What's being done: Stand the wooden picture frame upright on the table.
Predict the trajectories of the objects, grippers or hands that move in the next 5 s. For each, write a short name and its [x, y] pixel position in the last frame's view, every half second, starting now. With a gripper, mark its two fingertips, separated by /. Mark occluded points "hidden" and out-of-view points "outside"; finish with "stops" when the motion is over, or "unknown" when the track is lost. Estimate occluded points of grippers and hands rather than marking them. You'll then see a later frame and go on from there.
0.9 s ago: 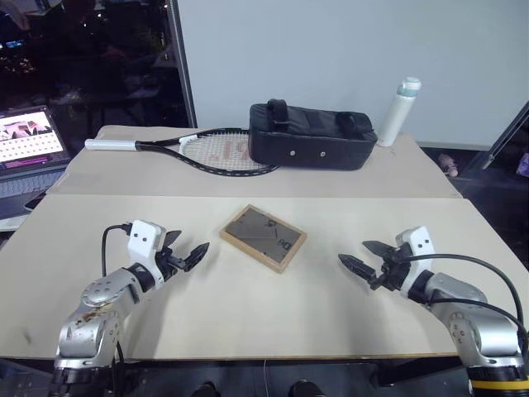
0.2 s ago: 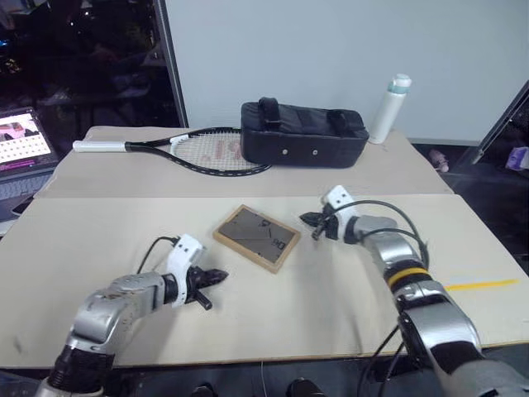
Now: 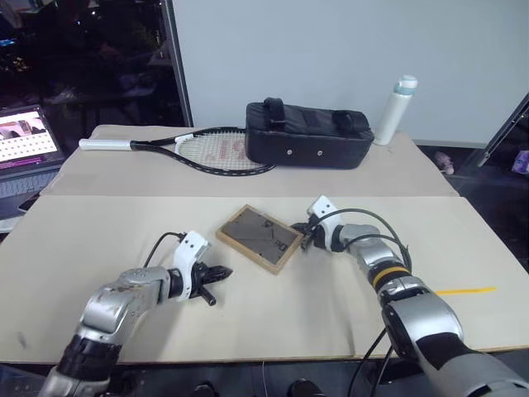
wooden picture frame: [260, 239] [241, 256] [223, 270] [231, 270] [237, 268] [238, 263] [234, 253] [246, 242] [257, 236] [259, 229] [261, 223]
left gripper: [233, 271]/[231, 269] [235, 280]/[233, 276] [179, 274]/[178, 271] [195, 293]/[193, 291] [229, 295]/[222, 298] [241, 293]/[234, 297] [242, 286]/[235, 291] [252, 280]/[245, 285] [261, 273]/[253, 278] [260, 263]/[253, 269] [260, 253]/[252, 260]
right gripper: [289, 227]/[292, 225] [274, 274]/[276, 271] [264, 289]/[266, 286] [291, 275]/[293, 273] [272, 280]/[274, 279] [268, 284]/[270, 282] [281, 253]/[284, 248] [275, 238]/[280, 221] [271, 241]/[279, 215] [289, 234]/[300, 208] [307, 228]/[322, 201]

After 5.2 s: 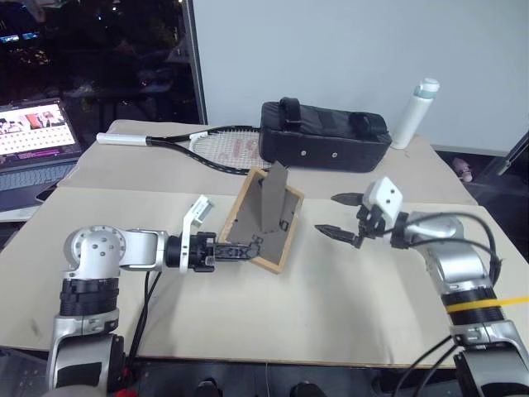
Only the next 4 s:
wooden picture frame: [261, 220] [269, 215] [281, 216] [295, 201] [316, 180] [327, 189] [318, 207] [313, 215] [315, 215]
left gripper: [260, 249]/[251, 256] [266, 241]/[255, 253] [279, 240]/[266, 254] [262, 238]/[247, 239] [234, 241]/[215, 218] [234, 244]/[217, 216] [237, 247]/[222, 222] [234, 242]/[216, 221] [228, 235]/[204, 217]
right gripper: [314, 226]/[331, 198] [318, 224]/[330, 196] [311, 216]/[317, 189] [312, 210]/[316, 194] [319, 210]/[326, 198] [324, 219]/[330, 214] [315, 235]/[322, 232] [332, 245]/[346, 237] [370, 251]/[396, 233]

